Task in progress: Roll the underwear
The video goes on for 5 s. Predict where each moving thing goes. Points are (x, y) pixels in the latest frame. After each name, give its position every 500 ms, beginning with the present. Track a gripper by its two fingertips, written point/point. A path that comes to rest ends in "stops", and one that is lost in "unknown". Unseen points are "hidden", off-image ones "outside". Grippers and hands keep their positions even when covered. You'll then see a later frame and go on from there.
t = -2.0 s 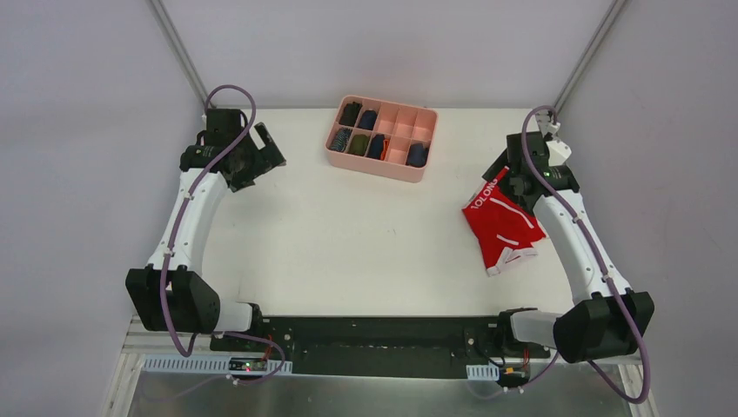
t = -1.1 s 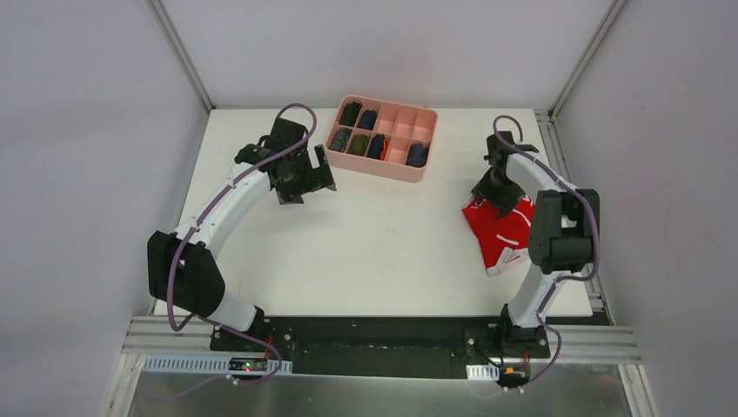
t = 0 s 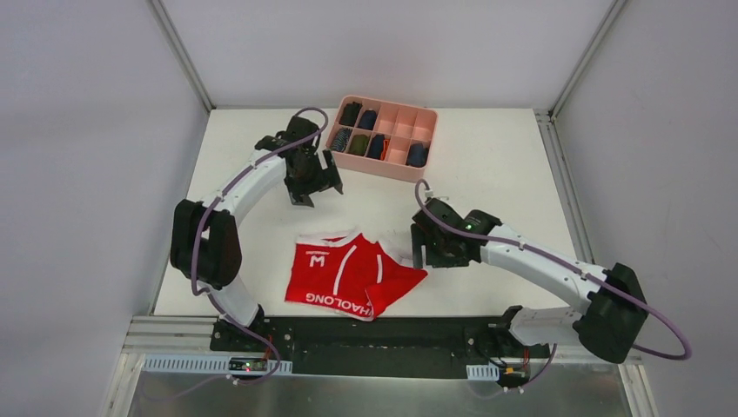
red underwear with white trim: (351, 274) (346, 277) (356, 270) (382, 236) (384, 233) stops
robot's left gripper: (313, 203)/(341, 192) (300, 249)/(324, 240) (313, 250)/(331, 245) (319, 190)/(351, 181) (289, 245)/(319, 233) (289, 254)/(317, 243) (295, 263)/(324, 250) (308, 265)/(336, 254) (319, 270)/(337, 262) (336, 269)/(337, 269) (338, 269)/(339, 269)
robot's right gripper: (419, 265)/(446, 263) (412, 266)/(436, 268) (431, 253)/(431, 253) (445, 201)/(466, 213) (403, 235)/(424, 235) (411, 238)/(416, 237) (423, 242)/(439, 245) (410, 231)/(431, 236) (404, 233)/(425, 238) (402, 233)/(419, 236) (418, 237)/(418, 237)

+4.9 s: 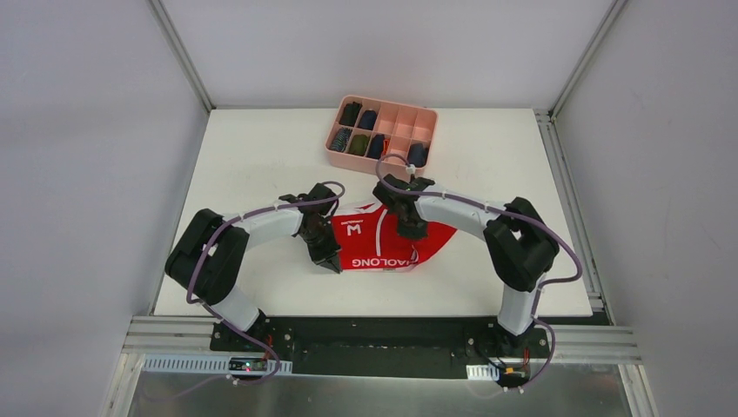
red underwear with white trim: (387, 235) (387, 234) (386, 234) (385, 233) (384, 233) (381, 233) (380, 237) (380, 244) (381, 247) (392, 248) (400, 249)
robot's left gripper: (338, 269)/(339, 268) (329, 265)/(331, 265) (341, 165)/(342, 165) (315, 225)/(326, 223) (309, 252)/(326, 246) (331, 247)/(344, 242) (326, 237)/(342, 235) (308, 219)/(336, 219) (281, 224)/(313, 217) (293, 235)/(325, 225) (297, 232)/(326, 222)
robot's right gripper: (416, 237)/(416, 237) (445, 242)/(445, 242) (472, 181)/(472, 181) (457, 238)/(461, 242) (454, 241)/(460, 246) (435, 236)/(438, 239) (422, 270)/(428, 273) (437, 250)/(445, 256) (409, 261)/(419, 266) (445, 259)/(454, 264) (425, 227)/(434, 232)

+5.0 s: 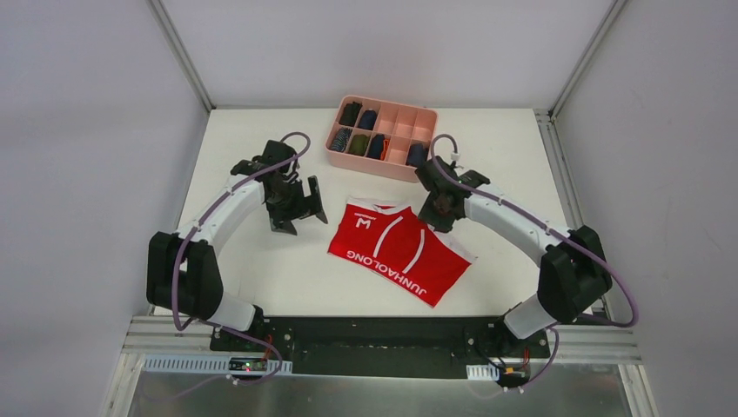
robot's left gripper: (296, 231)/(326, 221) (308, 252)/(337, 242) (314, 252)/(340, 243) (328, 251)/(340, 248) (333, 255)/(341, 253) (338, 255)/(339, 254) (341, 252)/(342, 252) (340, 252)/(341, 252) (340, 251)/(341, 250) (339, 251)/(340, 251) (336, 246)/(337, 246)
robot's right gripper: (426, 223)/(436, 228) (448, 268)/(457, 274) (460, 245)/(470, 252) (444, 218)/(455, 226) (440, 221)/(451, 228) (398, 213)/(410, 219) (355, 213)/(364, 217) (343, 205)/(351, 208) (346, 204)/(351, 207) (352, 206)/(352, 206) (362, 192)/(362, 192)

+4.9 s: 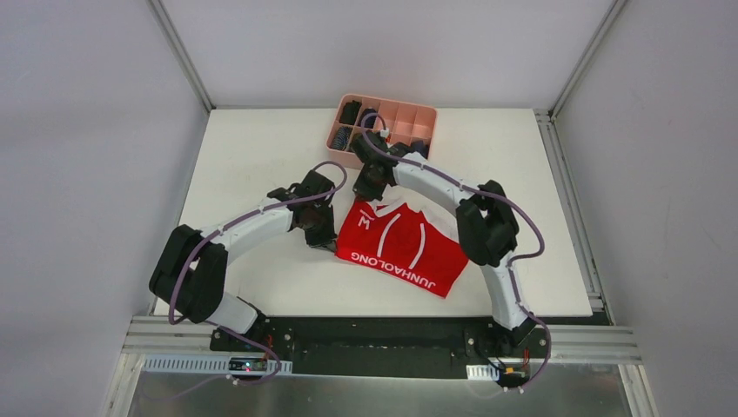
red underwear with white trim: (402, 242) (411, 245) (420, 247) (428, 250) stops
robot's left gripper: (335, 249)/(337, 249) (346, 233)/(347, 233) (396, 239)/(397, 239) (415, 262)/(416, 263) (420, 272)/(421, 272) (424, 271)/(425, 271) (430, 275)/(431, 275) (428, 278)/(432, 280) (418, 264)/(427, 266) (391, 247)/(399, 247) (389, 256)/(391, 256)
robot's right gripper: (361, 198)/(361, 198) (383, 185)/(383, 185) (429, 200)/(429, 200) (455, 233)/(455, 233) (462, 250)/(462, 250) (463, 246)/(463, 246) (468, 242)/(468, 242) (465, 245)/(465, 245) (467, 245)/(467, 245) (462, 234)/(471, 245) (436, 272)/(446, 282)

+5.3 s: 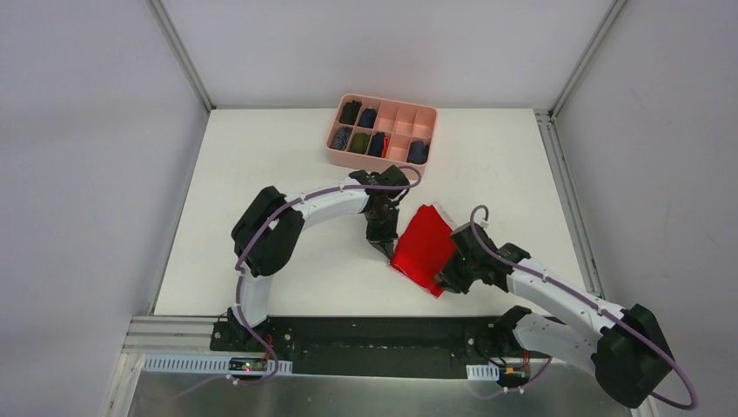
robot's left gripper: (390, 256)/(392, 256) (393, 252)/(395, 252) (400, 252)/(402, 252) (400, 257)/(401, 257) (411, 263)/(412, 263) (412, 270)/(413, 270) (418, 271)/(419, 271) (414, 269)/(415, 269) (416, 265)/(417, 265) (410, 272)/(412, 272) (415, 262)/(416, 262)
robot's right gripper: (433, 281)/(437, 284) (440, 280)/(440, 280) (449, 277)/(449, 277) (454, 287)/(454, 287) (454, 283)/(454, 283) (460, 281)/(460, 281) (462, 290)/(462, 290) (461, 278)/(476, 290) (472, 256)/(474, 259) (472, 257)/(472, 257) (465, 246)/(466, 246)

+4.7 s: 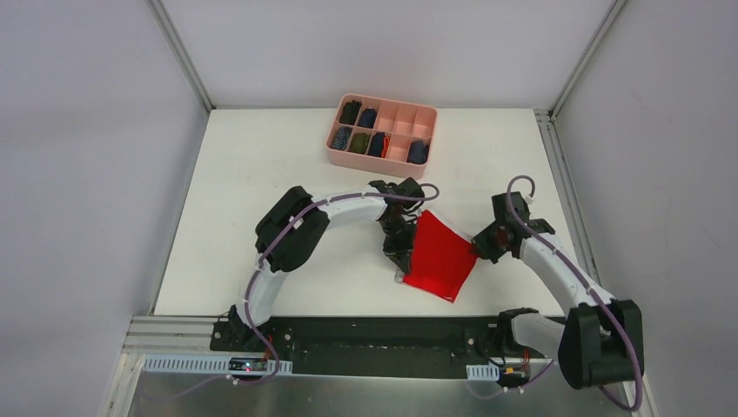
red underwear with white trim: (439, 255) (439, 255) (437, 257) (437, 256) (437, 256) (437, 257) (437, 258) (436, 260) (421, 256) (415, 255) (414, 255)
robot's left gripper: (410, 272)/(411, 272) (416, 251)/(417, 251) (407, 256)/(408, 256) (419, 219)/(421, 219) (418, 218)/(419, 218) (414, 212)/(415, 212) (405, 270)/(406, 270) (403, 277)/(404, 277) (385, 263)/(386, 263) (383, 248)/(385, 249) (384, 259)/(395, 265)
robot's right gripper: (472, 250)/(472, 250) (459, 271)/(459, 271) (466, 254)/(467, 255) (472, 238)/(473, 240) (474, 252)/(475, 253) (486, 240)/(489, 244) (460, 269)/(463, 273) (454, 286)/(457, 289) (463, 252)/(471, 264) (456, 257)/(463, 271) (454, 263)/(461, 274)

